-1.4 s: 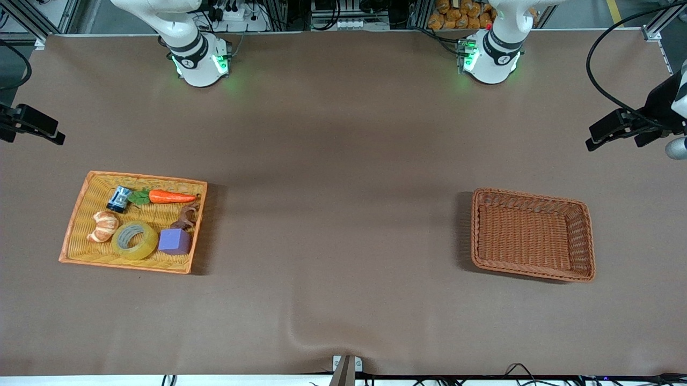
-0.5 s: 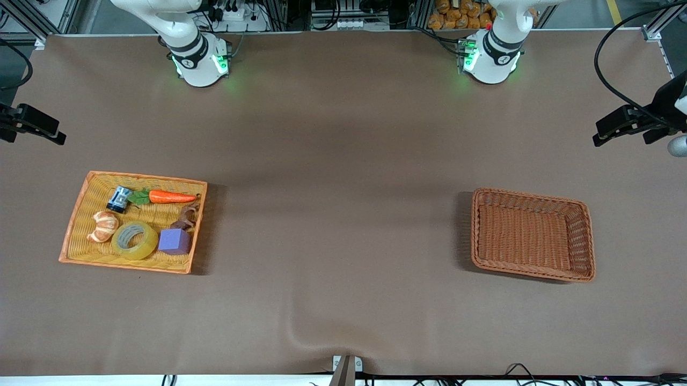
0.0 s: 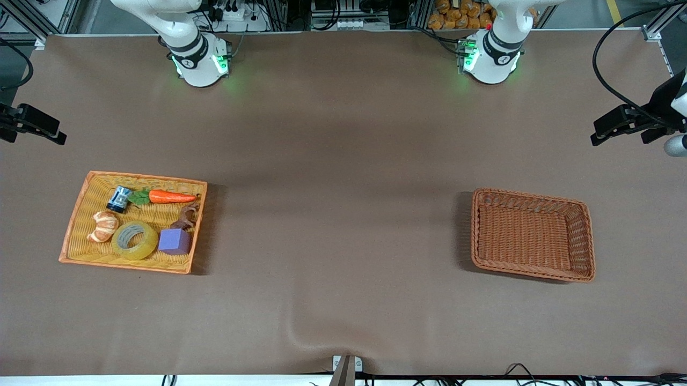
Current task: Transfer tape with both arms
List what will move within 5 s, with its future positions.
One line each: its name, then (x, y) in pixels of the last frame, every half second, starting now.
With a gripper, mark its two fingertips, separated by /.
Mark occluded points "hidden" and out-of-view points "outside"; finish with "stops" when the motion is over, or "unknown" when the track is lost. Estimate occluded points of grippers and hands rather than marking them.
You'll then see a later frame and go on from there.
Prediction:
yellow tape roll: (135, 240) (135, 240) (135, 240) (135, 240) (135, 240) (135, 240) (139, 238) (160, 228) (181, 218) (211, 210) (268, 205)
robot's left gripper: (595, 142)/(641, 140) (588, 142)/(634, 141) (581, 150)/(626, 149) (562, 165)/(607, 163) (557, 175)/(601, 173) (555, 180)/(599, 178) (556, 181)/(599, 179) (555, 181)/(598, 179) (544, 190)/(585, 185) (520, 200)/(559, 195) (514, 205)/(551, 200)
robot's right gripper: (17, 138)/(63, 141) (37, 159)/(80, 161) (80, 211)/(116, 213) (94, 242)/(124, 238) (101, 246)/(129, 238) (108, 246)/(133, 237) (118, 244)/(127, 241) (98, 245)/(105, 242) (121, 227)/(128, 223) (188, 216)/(195, 213) (243, 205)/(251, 203)

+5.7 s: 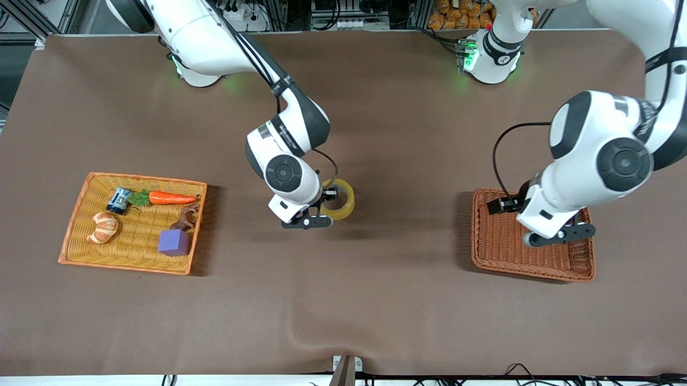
yellow tape roll: (336, 199) (335, 204) (335, 205) (334, 207) (339, 211) (412, 235) (495, 244) (523, 241) (540, 240) (536, 241) (532, 241)
robot's left gripper: (495, 211)/(530, 204) (448, 214)/(481, 205) (359, 205)/(387, 194) (335, 202)/(361, 193) (348, 206)/(356, 203) (419, 238)/(425, 235) (533, 241)/(540, 239) (564, 236)/(572, 235) (547, 241)/(554, 241) (543, 248)/(572, 245) (585, 206)/(630, 202)
robot's right gripper: (315, 199)/(322, 198) (293, 206)/(316, 207) (146, 200)/(183, 198) (56, 159)/(98, 157) (46, 140)/(89, 142) (39, 146)/(83, 147) stops

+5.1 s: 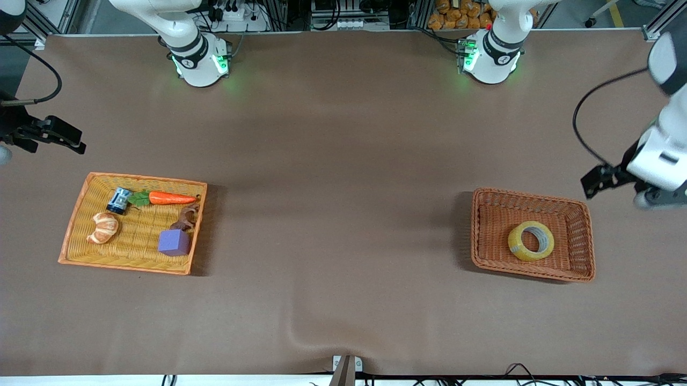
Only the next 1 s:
robot's left gripper: (589, 194)/(635, 189) (586, 168)/(633, 164) (588, 158)/(635, 154)

